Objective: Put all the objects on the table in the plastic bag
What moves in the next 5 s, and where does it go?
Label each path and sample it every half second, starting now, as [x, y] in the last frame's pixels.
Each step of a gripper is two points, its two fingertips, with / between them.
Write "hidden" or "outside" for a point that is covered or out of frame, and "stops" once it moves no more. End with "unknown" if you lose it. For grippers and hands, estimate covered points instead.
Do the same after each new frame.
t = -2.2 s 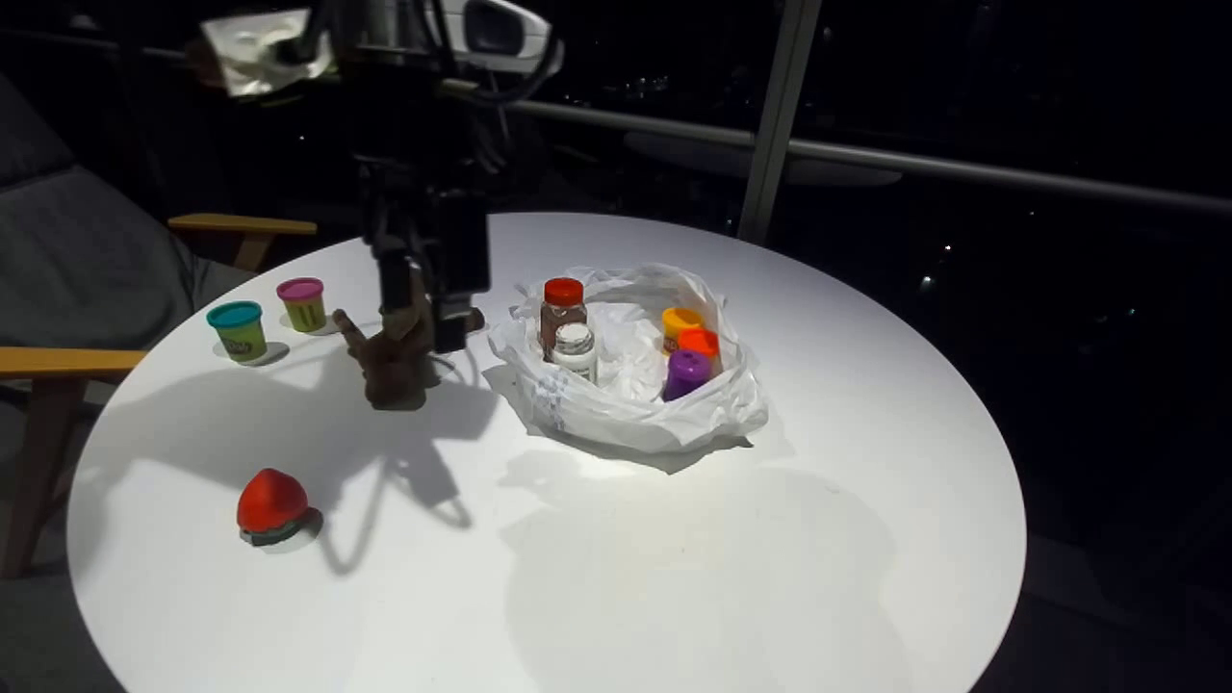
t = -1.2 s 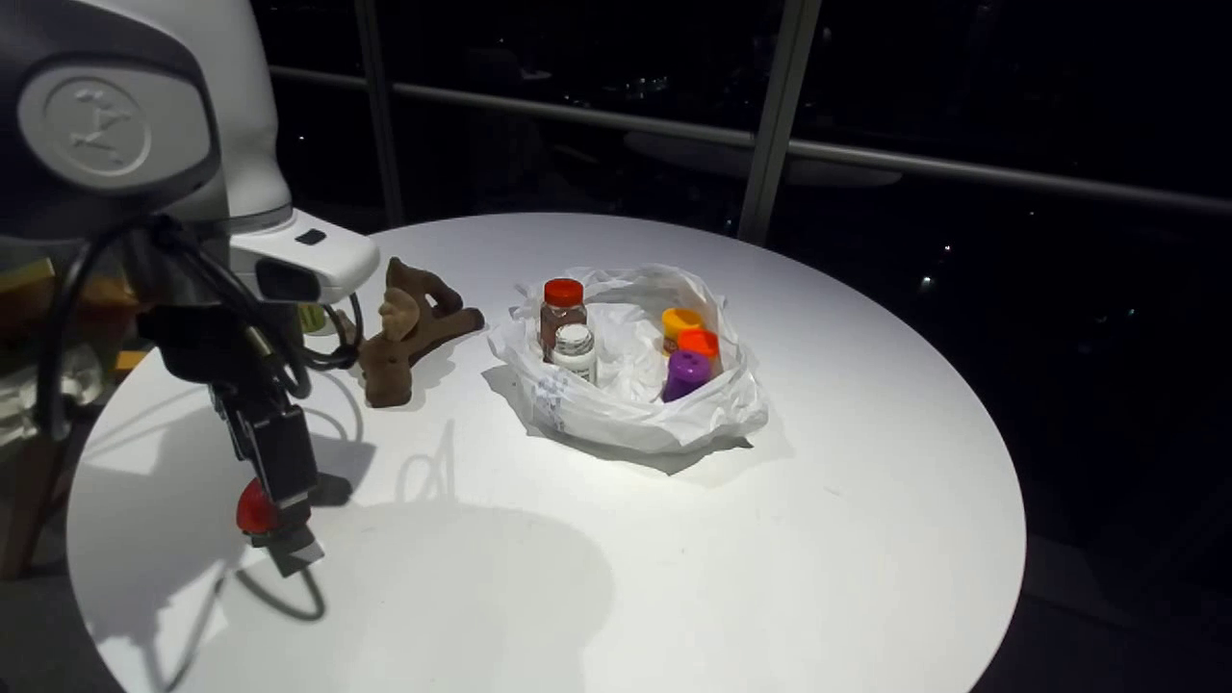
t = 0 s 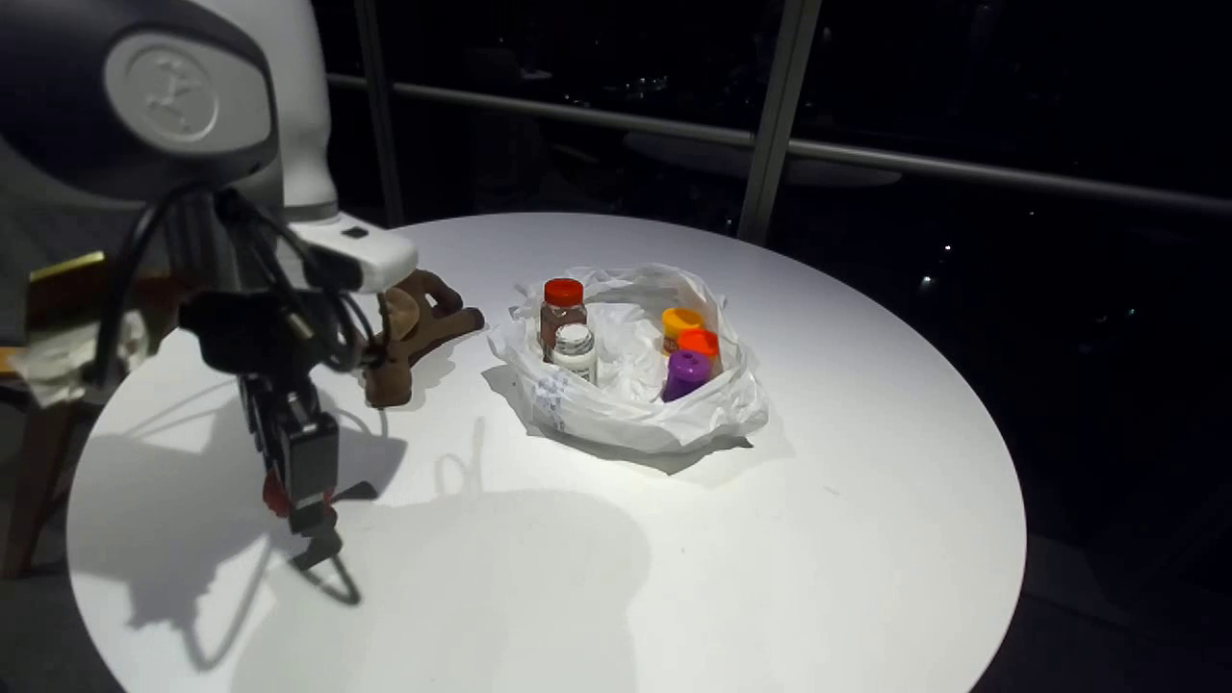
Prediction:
red toy strawberry: [296, 495] [465, 269] [582, 236] [630, 290] [645, 329] [647, 339] stops
gripper: [309, 523]/[288, 492] [482, 280]/[460, 260] [613, 248]/[593, 227] [641, 330]/[626, 308] [654, 339]/[631, 306] [584, 257]/[552, 226] [406, 159]/[366, 153] [235, 197]/[180, 178] [249, 287]/[187, 261] [271, 324]/[207, 303] [250, 333]/[184, 314]

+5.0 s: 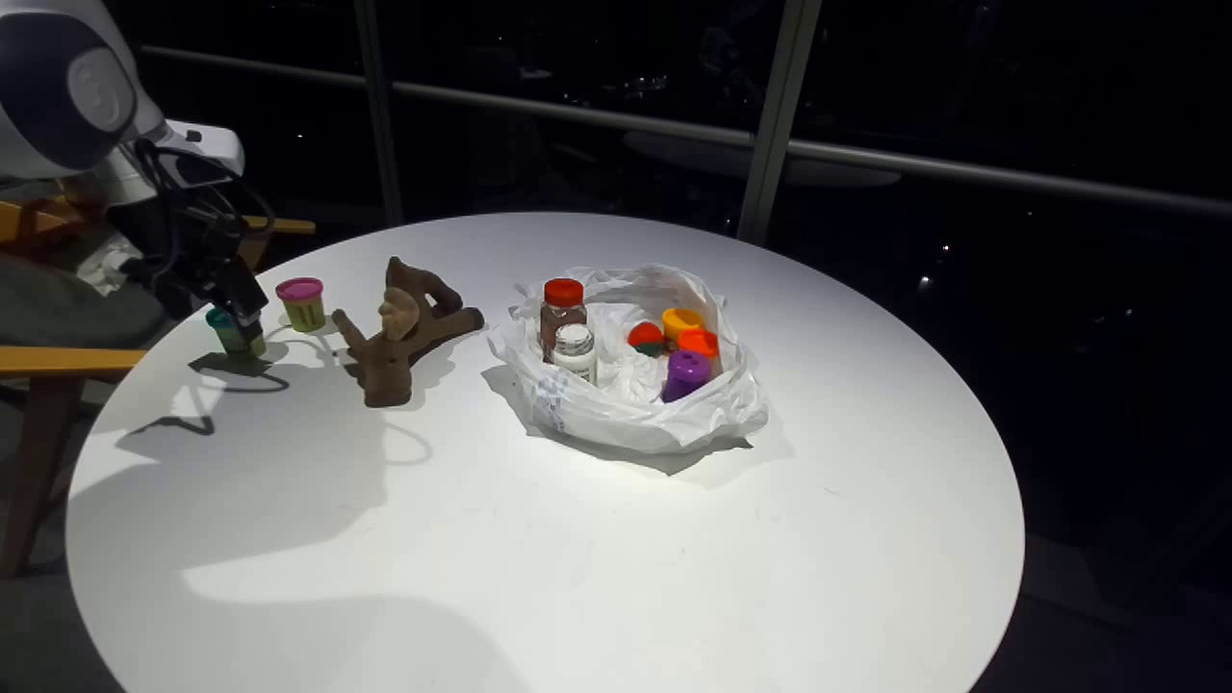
Play-Doh tub with teal lid: [239, 331] [239, 330] [242, 327] [286, 290] [398, 189] [517, 224] [635, 260] [607, 304] [615, 296] [622, 301] [633, 327]
gripper: [250, 333]/[184, 314] [252, 336]/[187, 317] [263, 332]/[228, 323] [290, 309]/[260, 303] [418, 192]/[392, 188] [592, 209]/[564, 201] [659, 269]/[633, 254] [624, 318]/[602, 300] [633, 311]/[611, 292] [640, 311]/[617, 292] [649, 348]/[627, 328]

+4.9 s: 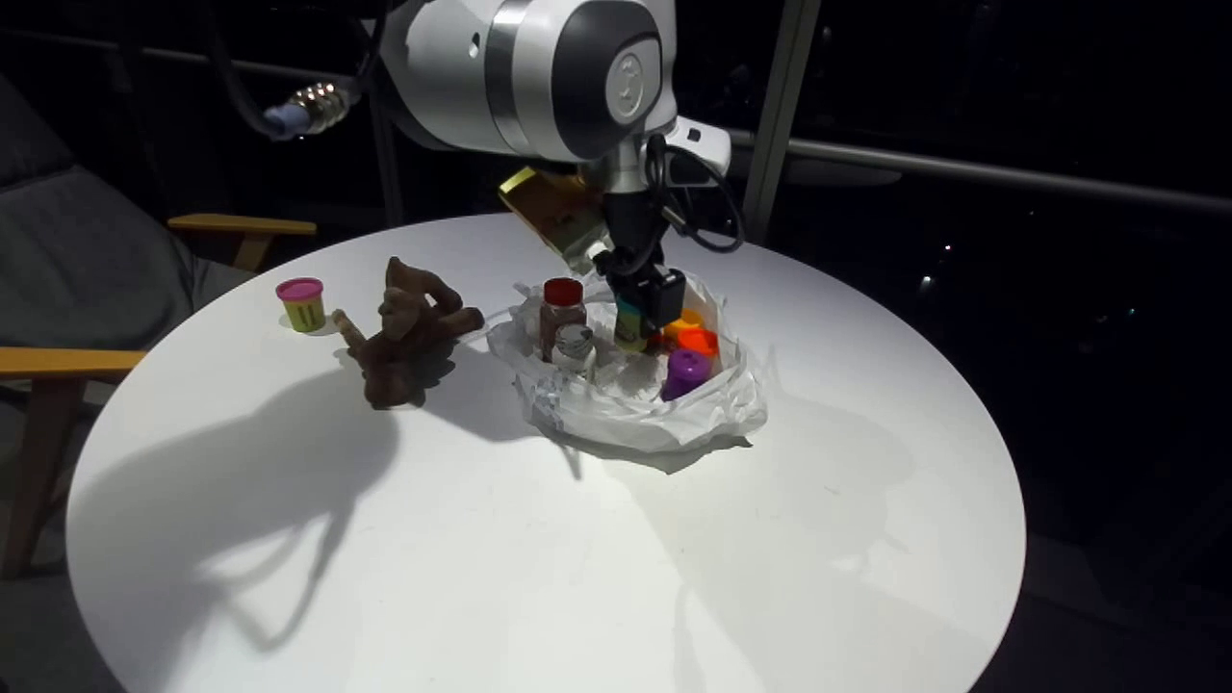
Play-Doh tub with teal lid: [633, 321] [632, 359] [640, 359] stops
Play-Doh tub with pink lid: [302, 304] [302, 304] [302, 304] [302, 304] [302, 304] [302, 304] [302, 304] [311, 298] [337, 280] [404, 171] [565, 142]
gripper: [650, 338]/[628, 318] [647, 378]/[619, 350] [669, 262]/[625, 227] [451, 162]/[407, 142] [291, 212]/[241, 196] [288, 224]/[236, 200] [331, 290]/[278, 272] [340, 301]/[298, 287] [356, 292]/[328, 283] [427, 160]/[401, 151] [597, 118]/[571, 109]

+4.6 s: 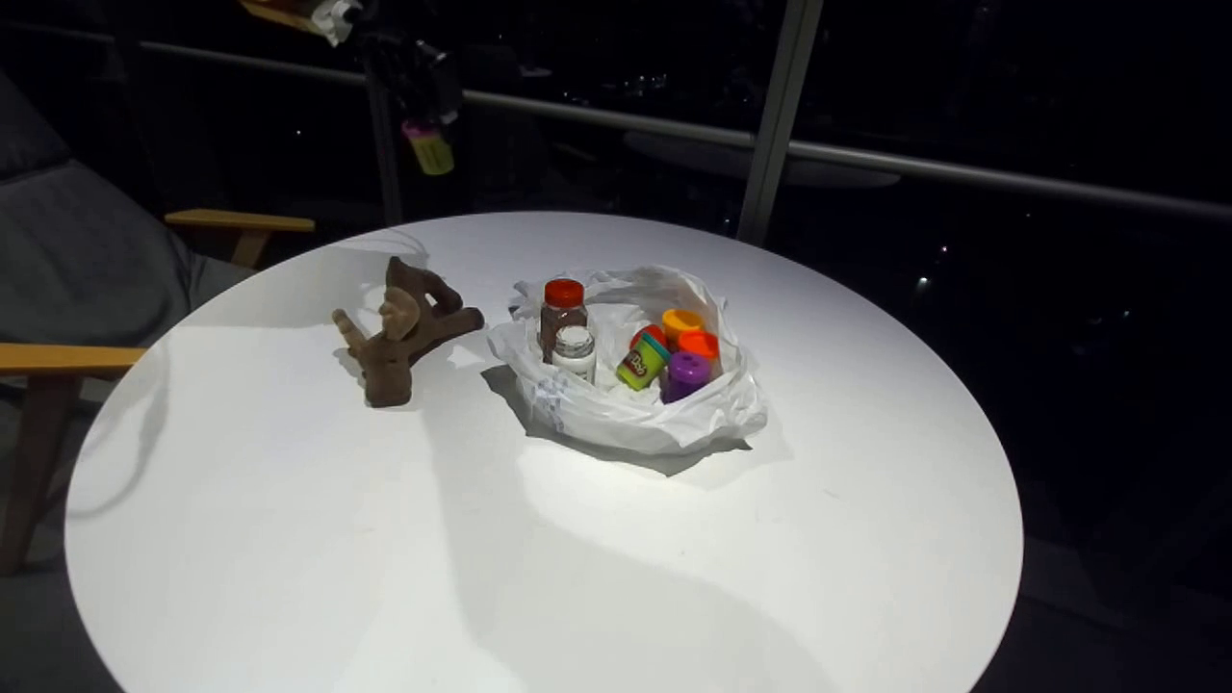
Play-Doh tub with pink lid: [429, 146] [599, 141] [612, 217] [614, 299] [616, 370] [614, 377] stops
gripper: [456, 136]/[430, 127] [630, 127]/[603, 119] [697, 229]/[667, 219] [662, 326]/[635, 305] [640, 382]/[615, 356] [661, 379]/[617, 338] [625, 243]/[570, 215] [374, 183]/[314, 178] [365, 248]/[296, 268] [398, 267]/[333, 283] [435, 281]/[382, 291]

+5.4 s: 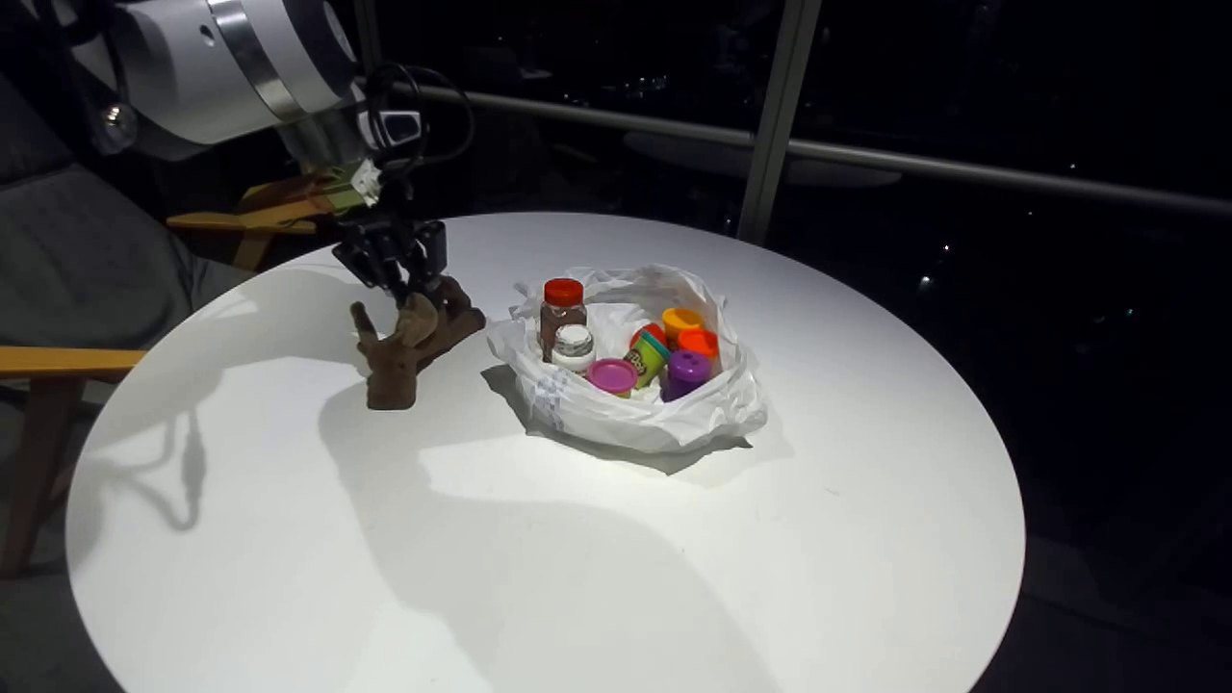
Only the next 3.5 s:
brown plush moose: [414, 339] [414, 254] [513, 133] [641, 194] [653, 299] [611, 307] [605, 312] [602, 316]
white pill bottle: [574, 358] [574, 358] [574, 358] [573, 358] [569, 357] [548, 353] [535, 355] [523, 358]
gripper: [437, 305]/[412, 309] [431, 231]/[424, 233] [526, 85]/[520, 89] [668, 156]/[660, 160] [671, 261]/[663, 263] [624, 274]/[613, 274] [639, 233]/[597, 228] [611, 91]/[549, 102]

